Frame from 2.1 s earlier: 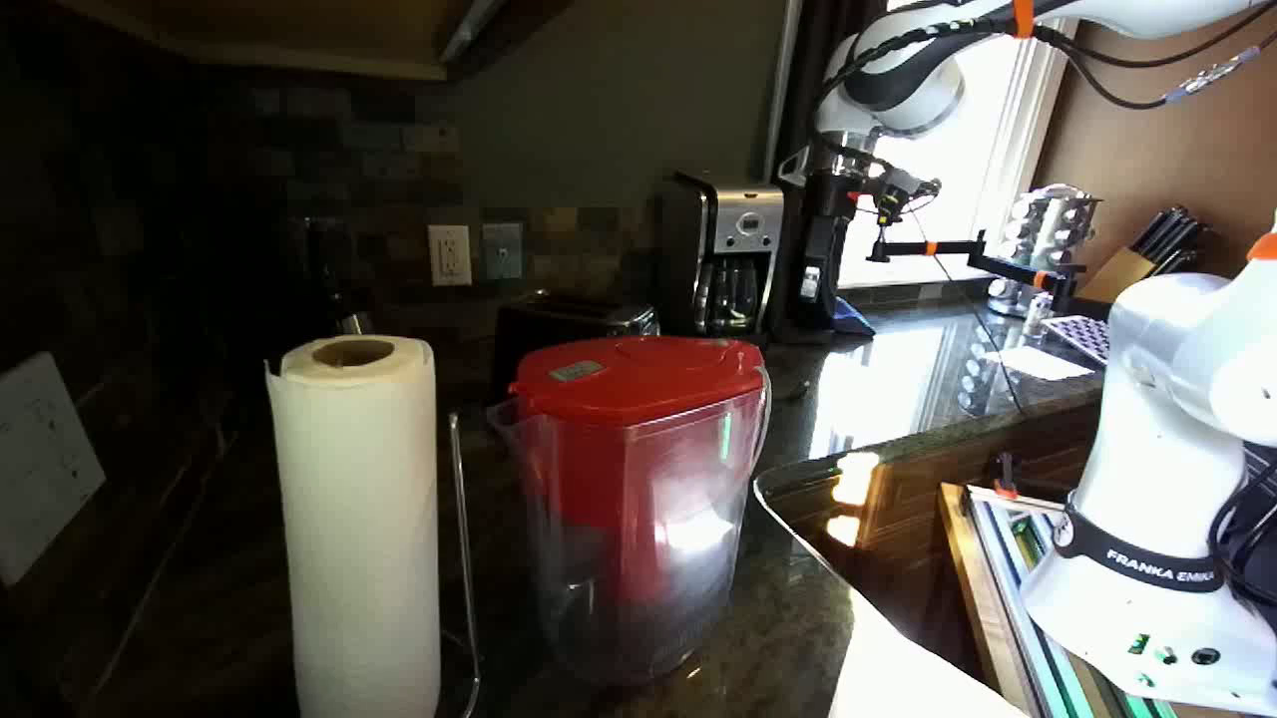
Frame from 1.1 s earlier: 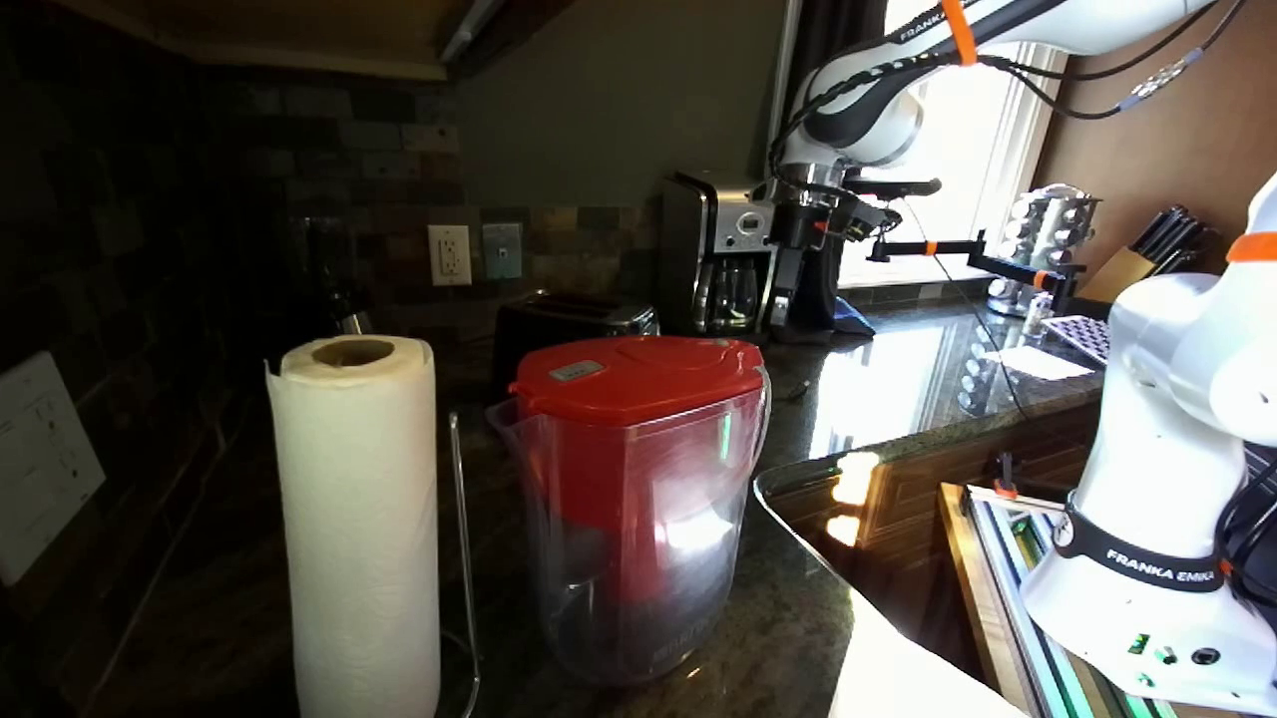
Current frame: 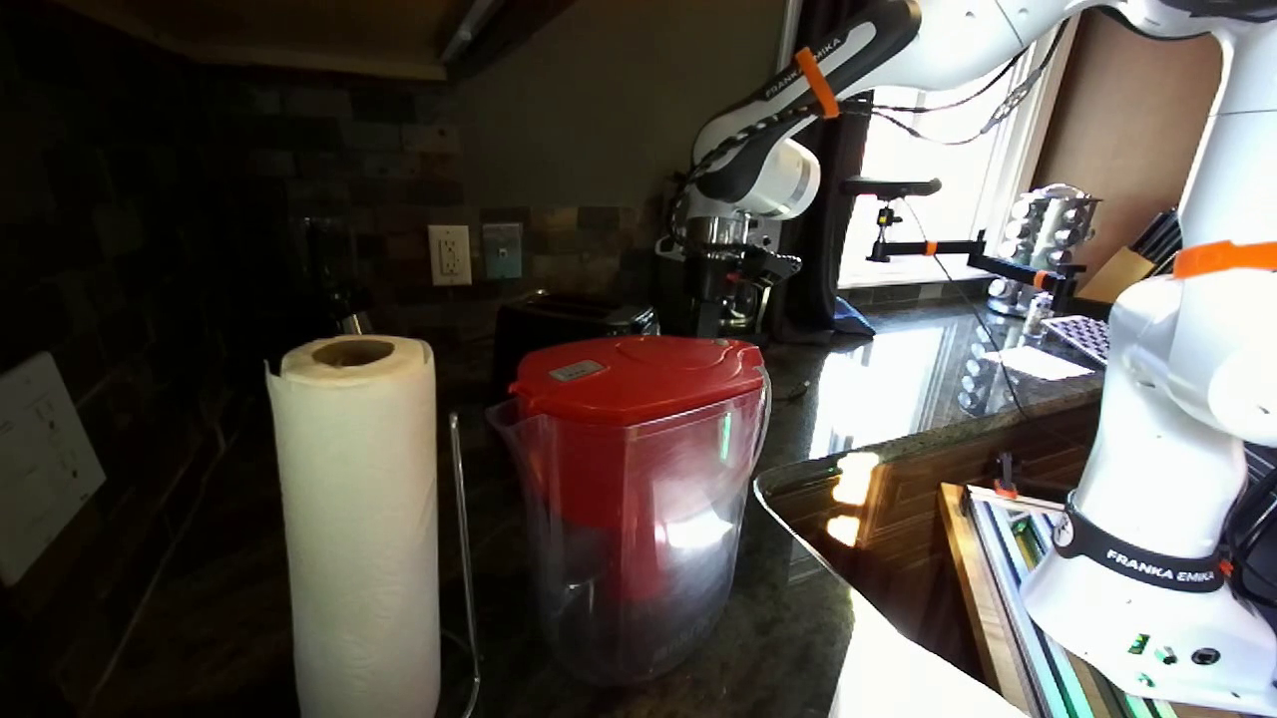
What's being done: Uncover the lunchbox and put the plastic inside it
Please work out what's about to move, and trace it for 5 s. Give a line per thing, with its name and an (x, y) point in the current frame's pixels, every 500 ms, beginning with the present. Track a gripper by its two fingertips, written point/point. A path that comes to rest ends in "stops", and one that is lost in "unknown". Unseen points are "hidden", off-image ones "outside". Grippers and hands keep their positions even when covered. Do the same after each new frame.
red lunchbox lid: hidden hidden hidden hidden hidden hidden (738, 390) (757, 373) (780, 360) (783, 366) (776, 381)
gripper: (698, 373)/(702, 378) (689, 377)/(696, 381) (677, 372)/(688, 376) (677, 383)/(683, 386) (679, 386)/(682, 388) (682, 382)/(685, 383) (699, 371)/(703, 371) (714, 346)/(718, 345) (749, 327)/(754, 328) (755, 325)/(760, 329) (747, 346)/(751, 350)

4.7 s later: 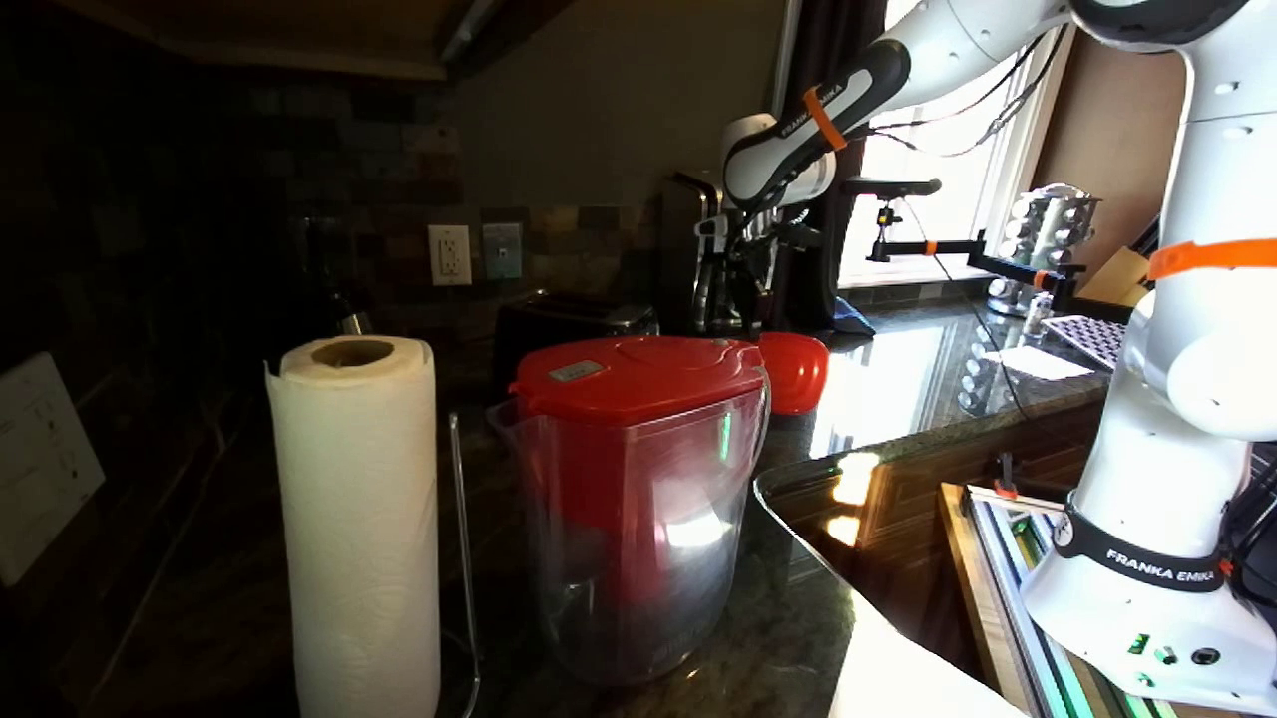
gripper: (751, 335)/(756, 339) (743, 349)/(750, 357) (739, 345)/(754, 361) (718, 369)/(740, 387) (706, 374)/(728, 393) (702, 377)/(723, 395) (699, 376)/(720, 394) (694, 377)/(720, 395) (689, 385)/(717, 402) (674, 397)/(694, 411) (668, 396)/(689, 412)

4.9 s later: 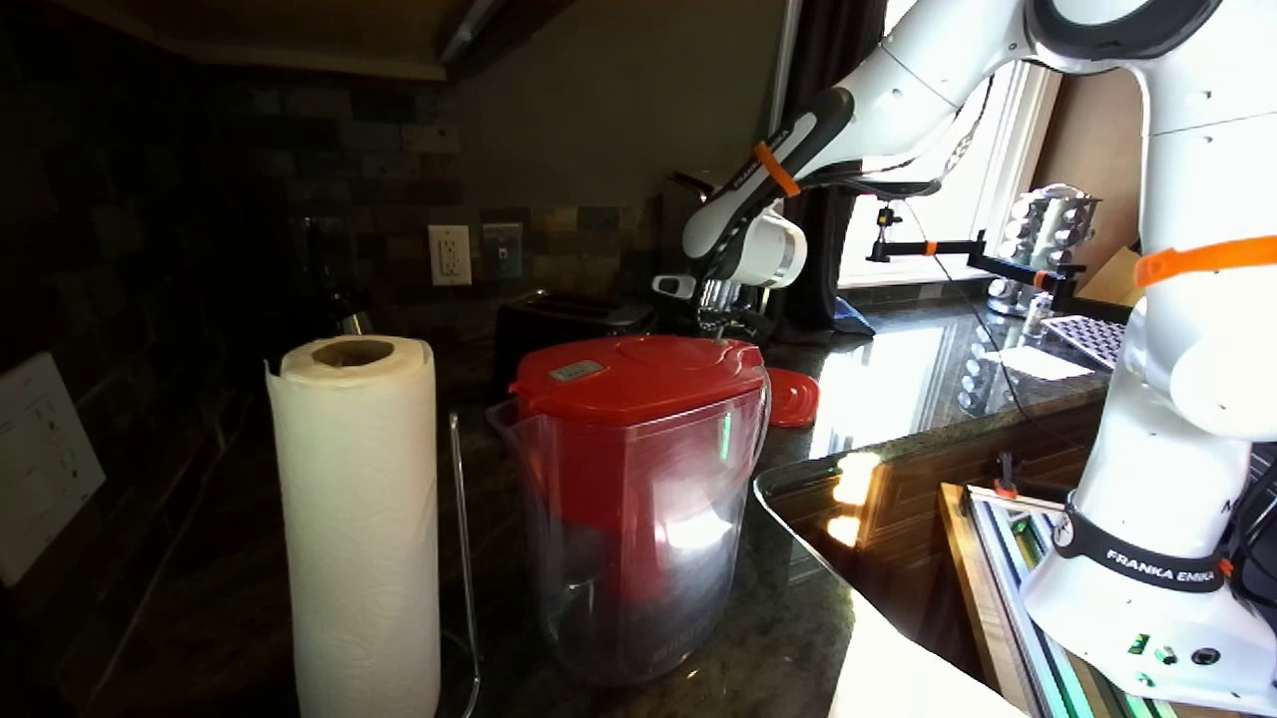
gripper: (668, 395)/(691, 413) (670, 396)/(681, 405) (681, 396)/(682, 398) (693, 385)/(694, 386) (705, 370)/(707, 371) (720, 358)/(722, 358) (719, 349)/(722, 349) (700, 365)/(702, 366) (696, 382)/(699, 382) (691, 382)/(706, 386) (685, 367)/(722, 376)

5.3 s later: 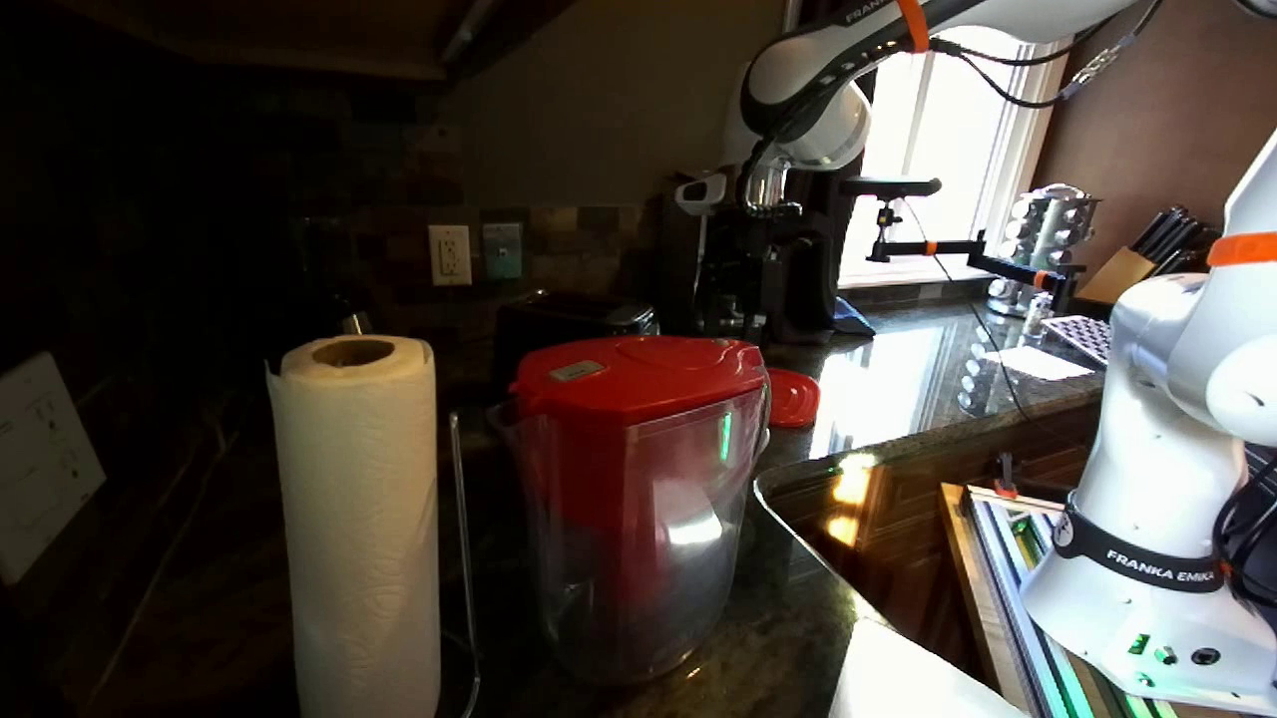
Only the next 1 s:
gripper: (712, 341)/(748, 346) (731, 287)/(748, 286) (729, 276)/(737, 276)

